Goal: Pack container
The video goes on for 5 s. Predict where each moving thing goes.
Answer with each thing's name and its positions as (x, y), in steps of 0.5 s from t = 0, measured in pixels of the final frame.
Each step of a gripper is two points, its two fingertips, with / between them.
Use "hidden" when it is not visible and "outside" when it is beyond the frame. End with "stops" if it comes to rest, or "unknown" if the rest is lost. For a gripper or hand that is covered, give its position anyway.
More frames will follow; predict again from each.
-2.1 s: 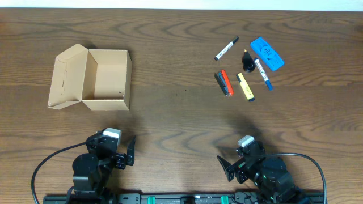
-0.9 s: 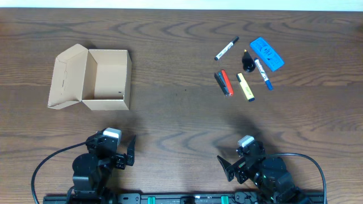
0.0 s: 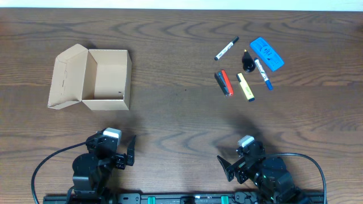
open cardboard box: (91, 78) (91, 78) (91, 78) (91, 78) (91, 78) (91, 78) (91, 78) (96, 77) (151, 73) (169, 78) (170, 79)
left gripper: (98, 131)/(135, 136) (101, 131)/(137, 135) (100, 121)/(133, 122) (100, 106)/(129, 106) (99, 82)/(128, 83) (109, 83)/(133, 85) (121, 87)/(136, 90) (128, 88)/(135, 91) (154, 101)/(157, 106) (161, 109)/(162, 115) (151, 102)/(166, 113)

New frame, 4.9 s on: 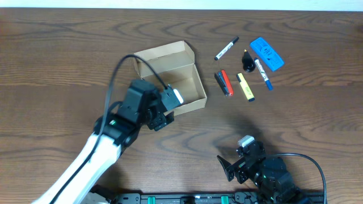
left gripper: (157, 103)/(170, 117) (136, 100)/(157, 104) (141, 100)/(155, 102) (145, 100)/(155, 102) (147, 100)/(155, 101) (147, 100)/(155, 101) (146, 99)/(156, 100) (144, 98)/(158, 99) (136, 102)/(153, 106) (127, 107)/(148, 114) (124, 109)/(145, 118)

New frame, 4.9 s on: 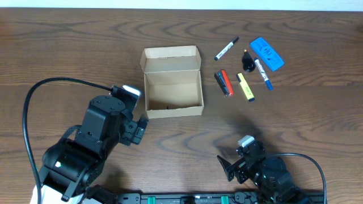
blue whiteboard eraser: (267, 54) (267, 54) (267, 54) (267, 54) (267, 54) (267, 54) (267, 54) (267, 54) (267, 54) (267, 50) (239, 32)
right gripper: (218, 156)/(239, 146) (213, 152)/(235, 139) (211, 144)/(233, 131) (217, 119)/(244, 109) (256, 58)/(279, 45) (271, 45)/(289, 35) (265, 51)/(283, 40) (259, 56)/(277, 45) (260, 57)/(274, 48) (260, 53)/(273, 46) (233, 39)/(246, 27)

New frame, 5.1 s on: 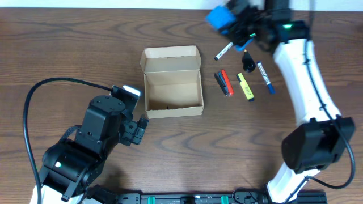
blue whiteboard eraser: (231, 28) (180, 71) (176, 86) (168, 99) (171, 105) stops
right gripper: (227, 36)/(240, 23) (178, 79)/(182, 63) (176, 94)/(177, 78) (171, 106)/(170, 91) (170, 111)/(169, 96) (171, 112)/(167, 95) (189, 99)/(192, 86) (206, 87)/(217, 78) (217, 81)/(231, 74) (217, 83)/(230, 77) (217, 82)/(230, 77)

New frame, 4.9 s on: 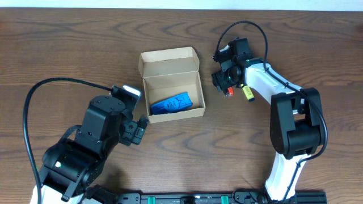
red and black stapler: (224, 83) (227, 73) (229, 63) (205, 54) (175, 87) (168, 92) hidden (163, 91) stops
right gripper: (217, 84)/(229, 79) (220, 75)/(232, 69) (222, 65)/(234, 59) (201, 62)/(210, 50) (175, 93)/(176, 82) (170, 98)/(168, 87) (167, 98)/(165, 87) (166, 99)/(163, 84) (172, 89)/(172, 70) (208, 68)/(226, 56) (219, 75)/(237, 66)

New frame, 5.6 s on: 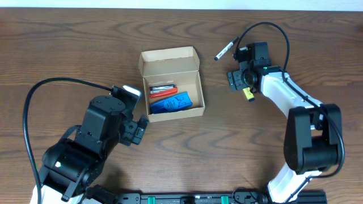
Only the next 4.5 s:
yellow highlighter: (246, 87) (246, 87) (242, 88) (235, 76) (207, 85) (191, 94) (192, 93) (194, 92) (193, 94) (193, 95)
right gripper: (233, 84)/(250, 79) (234, 84)/(250, 80) (238, 84)/(245, 83) (230, 73)/(238, 71) (202, 80)/(211, 79) (186, 89)/(194, 88) (187, 89)/(195, 87) (189, 87)/(198, 86) (189, 86)/(200, 84) (192, 79)/(203, 78)

